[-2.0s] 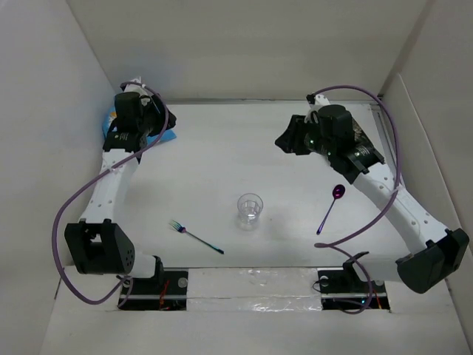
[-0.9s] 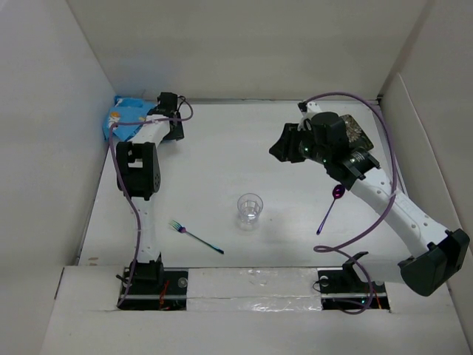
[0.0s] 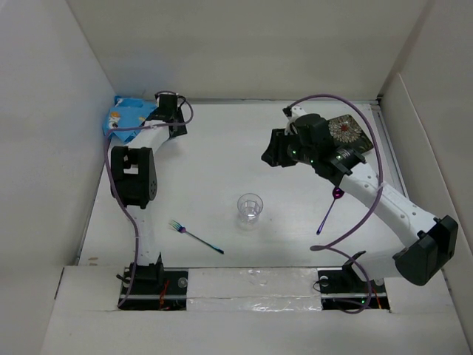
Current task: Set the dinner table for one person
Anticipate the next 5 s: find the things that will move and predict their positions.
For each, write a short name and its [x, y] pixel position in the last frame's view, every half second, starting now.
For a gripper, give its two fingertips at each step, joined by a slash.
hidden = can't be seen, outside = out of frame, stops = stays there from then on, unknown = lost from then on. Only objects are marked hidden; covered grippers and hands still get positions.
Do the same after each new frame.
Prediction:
blue patterned cloth placemat: [135, 121] [135, 121] [135, 121] [135, 121] [194, 127] [233, 133] [233, 133] [233, 133] [232, 130] [231, 113] [232, 81]
robot's left gripper: [165, 136]/[180, 133] [168, 135]/[182, 132] [171, 136]/[178, 134] [169, 138]/[171, 137] [237, 129]/[240, 128] [234, 138]/[244, 135] [217, 147]/[231, 139] [230, 152]/[240, 146] [237, 147]/[238, 146] [209, 93]/[210, 92] [162, 51]/[163, 49]
robot's right gripper: [262, 156]/[271, 155] [262, 153]/[271, 152] [271, 148]/[280, 147] [272, 147]/[281, 147] [281, 132]/[284, 132] [284, 130]/[287, 130] [282, 148]/[294, 154] [279, 147]/[289, 154] [281, 146]/[282, 147] [284, 90]/[284, 90] [297, 47]/[297, 47]

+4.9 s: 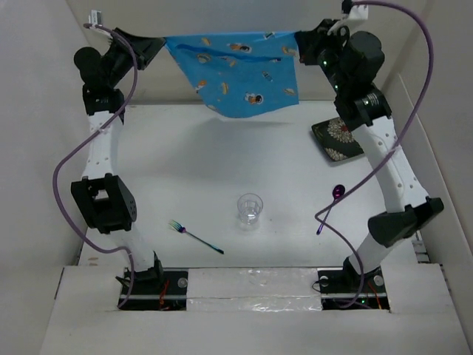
blue patterned cloth placemat: [236, 71] [208, 138] [197, 163] [197, 163] [197, 163] [197, 162] [198, 162] [198, 162] [198, 162] [201, 156] [220, 122]
robot's left gripper: [162, 39]/[162, 38] [143, 121]/[143, 119] [122, 120]/[129, 107] [160, 166]/[173, 160] [173, 183]/[183, 181] [180, 170]/[182, 169] [193, 121]/[195, 121] [173, 161]/[191, 157] [170, 153]/[184, 148] [177, 134]/[179, 133] [160, 61]/[162, 60]
robot's right gripper: [300, 30]/[300, 30] [221, 167]/[221, 167] [238, 145]/[238, 145] [264, 154]/[275, 157] [257, 157]/[266, 160] [257, 151]/[257, 151] [275, 102]/[275, 102] [262, 143]/[273, 145] [256, 149]/[267, 151] [254, 151]/[254, 151] [272, 99]/[272, 99]

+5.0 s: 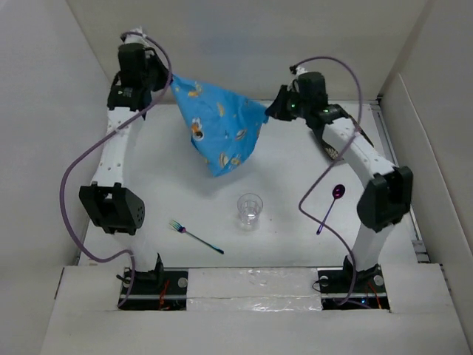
blue patterned cloth placemat: [220, 121] [223, 135] [222, 157] [224, 156] [224, 156] [223, 155] [229, 150] [228, 151] [226, 155] stops
robot's left gripper: [168, 74]/[171, 73] [147, 84]/[150, 80] [180, 123]/[182, 122] [223, 181]/[235, 186] [223, 184]/[231, 187] [224, 184]/[227, 185] [210, 156]/[212, 156] [178, 142]/[180, 142] [176, 145]/[179, 145] [178, 145]/[181, 144] [178, 141]/[181, 141]
robot's right gripper: [266, 112]/[266, 112] [297, 119]/[297, 119] [287, 161]/[287, 161] [293, 154]/[293, 154] [291, 153]/[291, 153] [290, 154]/[290, 154] [293, 153]/[296, 154] [287, 167]/[301, 172] [286, 169]/[297, 175] [289, 175]/[297, 178] [295, 172]/[295, 172]

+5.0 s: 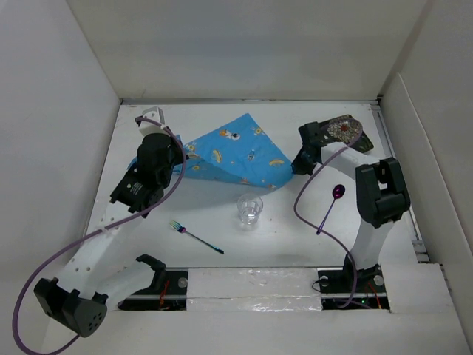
blue patterned cloth placemat: [225, 153] [234, 103] [247, 115] [235, 92] [233, 125] [236, 149] [238, 158] stops
robot's left gripper: [178, 141]/[181, 140] [164, 46]/[167, 44] [157, 62]/[160, 61] [153, 52]/[155, 51] [158, 139]/[159, 138] [171, 180]/[172, 178] [171, 191]/[172, 189] [161, 194]/[177, 181] [178, 143]/[181, 142] [182, 154]/[190, 151] [182, 154]/[189, 151]
robot's right gripper: [295, 172]/[295, 172] [332, 76]/[332, 76] [345, 63]/[345, 63] [319, 54]/[319, 54] [305, 142]/[305, 142] [306, 178]/[306, 178] [310, 187]/[310, 187] [306, 177]/[315, 182] [350, 147]/[350, 149] [345, 152]/[349, 162] [346, 151]/[346, 151]

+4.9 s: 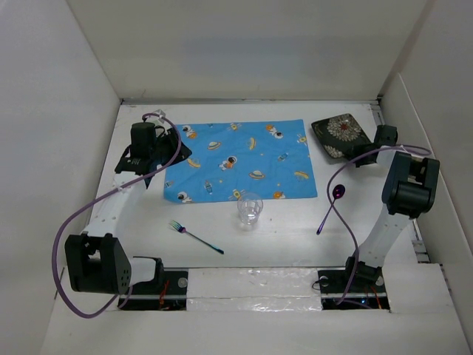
dark square floral plate: [341, 136] [333, 111] [282, 127] [237, 153] [237, 157] [236, 161] stops
clear drinking glass: [250, 209] [250, 209] [250, 209] [250, 209] [250, 209] [250, 209] [250, 209] [250, 209] [250, 207] [267, 147] [288, 131]
robot's left gripper: [182, 154]/[190, 151] [179, 138]/[190, 135] [179, 127]/[194, 124] [180, 127]/[194, 123] [180, 131]/[195, 127] [182, 135]/[196, 131] [188, 133]/[190, 133] [181, 126]/[191, 124] [182, 128]/[191, 126] [183, 131]/[192, 129] [187, 132]/[195, 130]
robot's right gripper: [346, 155]/[346, 155] [350, 135]/[350, 135] [283, 135]/[283, 135] [258, 157]/[258, 157] [257, 164]/[257, 164] [254, 165]/[257, 167] [266, 155]/[269, 156] [250, 196]/[261, 191] [261, 200]/[262, 200] [279, 146]/[279, 146] [305, 120]/[305, 120]

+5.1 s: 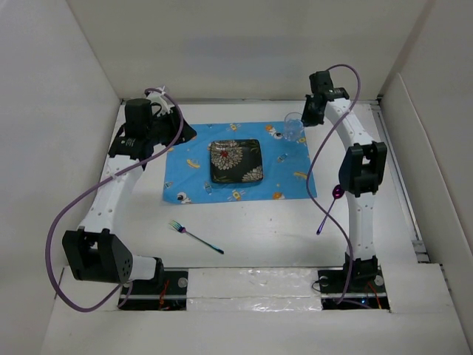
purple metal spoon: [330, 209] [330, 209] [330, 209] [330, 209] [330, 209] [332, 210] [333, 206] [292, 164] [282, 165] [279, 162] [279, 161]
robot's left gripper: [187, 134]/[196, 132] [189, 135]/[198, 133] [199, 136]/[202, 136] [228, 153]/[233, 153] [224, 164]/[229, 165] [224, 169]/[229, 170] [223, 169]/[228, 169] [206, 163]/[210, 162] [185, 169]/[188, 167] [184, 213]/[197, 204] [187, 233]/[198, 225]
robot's right gripper: [307, 125]/[307, 125] [306, 125]/[306, 125] [320, 114]/[321, 115] [333, 188]/[337, 191] [333, 204]/[340, 209] [332, 206]/[337, 208] [336, 202]/[336, 202] [292, 158]/[292, 158] [280, 159]/[280, 159] [278, 157]/[279, 157] [272, 148]/[281, 149]

